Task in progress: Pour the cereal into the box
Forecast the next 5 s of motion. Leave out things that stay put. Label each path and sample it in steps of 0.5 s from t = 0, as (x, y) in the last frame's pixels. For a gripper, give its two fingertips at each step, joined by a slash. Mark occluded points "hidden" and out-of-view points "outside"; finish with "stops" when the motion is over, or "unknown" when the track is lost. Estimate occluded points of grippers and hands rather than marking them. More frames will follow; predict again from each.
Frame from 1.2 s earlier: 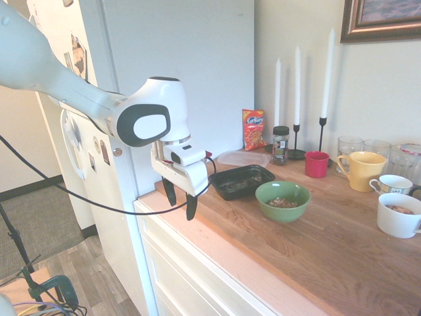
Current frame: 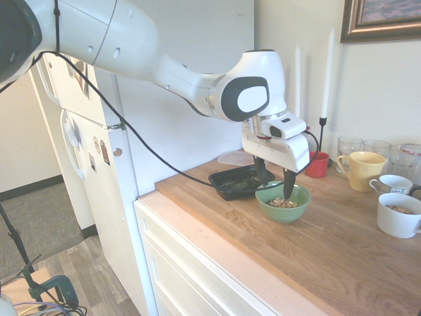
green bowl: (283, 201) (283, 201) (283, 201) (284, 201) (287, 201) (281, 187) (274, 169) (266, 157) (267, 156) (271, 148) (263, 151)
cereal: (282, 204) (282, 204) (282, 204) (284, 204) (287, 204) hidden hidden hidden hidden hidden (242, 182)
gripper: (285, 193)/(264, 182) (309, 218)/(289, 201) (313, 229)/(294, 210) (313, 228)/(295, 209) (307, 221)/(300, 214) (303, 204)/(303, 203) (303, 169)/(302, 168) (280, 155)/(279, 155) (282, 146)/(281, 147) (284, 131)/(284, 131) (270, 131)/(270, 132)

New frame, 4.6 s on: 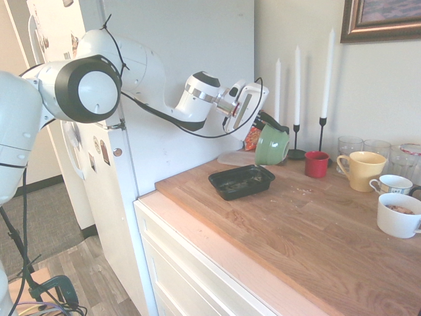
green bowl: (272, 145) (261, 152) (261, 152) (262, 153) (259, 152) (253, 150) (247, 147) (260, 162) (278, 181) (290, 196) (296, 204)
gripper: (281, 129)/(281, 130) (268, 132)/(267, 133) (268, 132)/(268, 133) (264, 130)/(263, 130) (265, 135)/(265, 136) (263, 135)/(263, 136) (265, 145)/(265, 145) (271, 161)/(271, 160) (294, 190)/(293, 190) (308, 218)/(307, 218) (313, 220)/(312, 219)

